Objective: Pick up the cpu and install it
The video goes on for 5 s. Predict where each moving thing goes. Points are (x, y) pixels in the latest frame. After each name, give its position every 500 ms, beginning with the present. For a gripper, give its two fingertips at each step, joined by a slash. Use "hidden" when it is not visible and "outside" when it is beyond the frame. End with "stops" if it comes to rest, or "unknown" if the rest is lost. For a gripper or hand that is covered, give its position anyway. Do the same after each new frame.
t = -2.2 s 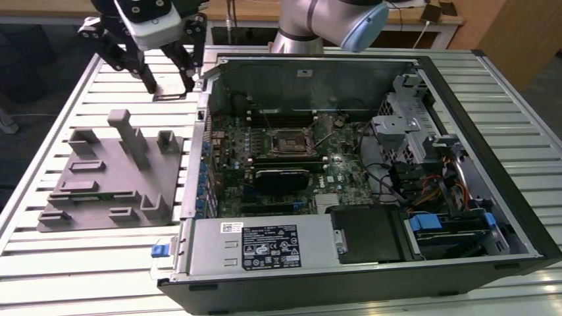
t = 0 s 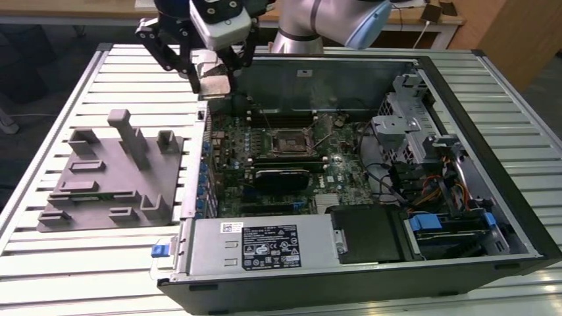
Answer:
silver CPU chip: (215, 86) (225, 86) (235, 86) (245, 86) (253, 86) (262, 86) (272, 88) (276, 92) (279, 97) (281, 102) (282, 106)
gripper: (236, 95)/(206, 97) (245, 95)/(214, 97) (254, 95)/(224, 96) (262, 95)/(232, 96) (271, 95)/(241, 96) (281, 94)/(251, 96) (289, 96)/(260, 97) (292, 100)/(263, 102) (294, 105)/(266, 106) (295, 109)/(267, 110) (297, 113)/(269, 114)

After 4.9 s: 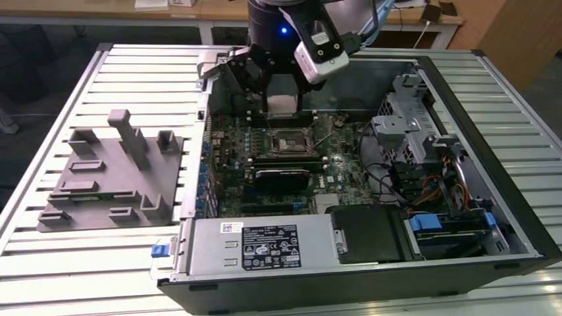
silver CPU chip: (282, 105) (283, 108) (284, 110) (284, 111) (284, 112) (284, 112) (284, 114) (286, 116) (288, 117) stops
gripper: (296, 112)/(269, 114) (298, 116)/(271, 117) (299, 119)/(272, 119) (298, 118)/(272, 119) (297, 118)/(272, 118) (297, 118)/(272, 119) (296, 120)/(272, 121) (298, 123)/(275, 123) stops

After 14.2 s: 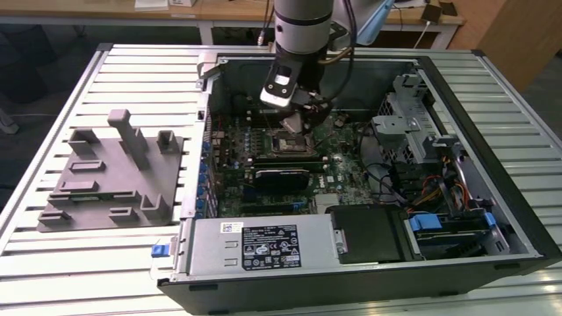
silver CPU chip: (294, 124) (294, 124) (295, 125) (295, 125) (295, 126) (295, 127) (295, 128) (295, 130) (295, 133) stops
gripper: (305, 136)/(291, 122) (304, 137)/(292, 122) (304, 138)/(294, 123) (303, 139)/(295, 123) (302, 140)/(296, 124) (301, 141)/(297, 125) (300, 143)/(298, 126) (300, 145)/(298, 128) (300, 148)/(297, 131) stops

